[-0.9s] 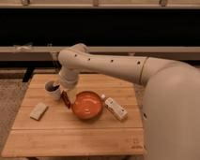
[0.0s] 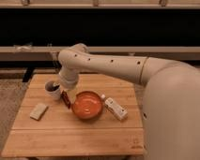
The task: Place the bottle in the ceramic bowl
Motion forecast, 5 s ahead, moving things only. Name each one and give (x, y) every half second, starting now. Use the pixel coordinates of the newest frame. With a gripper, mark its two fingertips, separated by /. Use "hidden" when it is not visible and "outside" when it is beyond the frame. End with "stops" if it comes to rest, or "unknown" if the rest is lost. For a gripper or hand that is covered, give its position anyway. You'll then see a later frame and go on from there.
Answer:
robot's right gripper: (71, 103)/(55, 87) (71, 103)/(55, 87) (71, 103)/(55, 87) (74, 103)/(58, 88) (92, 107)/(78, 93) (107, 111)/(96, 96) (115, 113)/(108, 96) (120, 115)/(116, 97) (120, 118)/(119, 100) (119, 120)/(118, 103) (120, 116)/(120, 109)

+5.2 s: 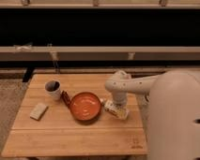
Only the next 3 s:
white plastic bottle: (116, 110) (122, 111) (125, 106) (111, 100) (94, 96) (86, 98) (82, 101)
robot's right gripper: (121, 114)/(121, 111) (130, 114)/(130, 112) (134, 109)/(134, 108) (119, 101)/(119, 100) (101, 97)/(101, 94) (95, 105)/(92, 92) (92, 109)/(86, 92)

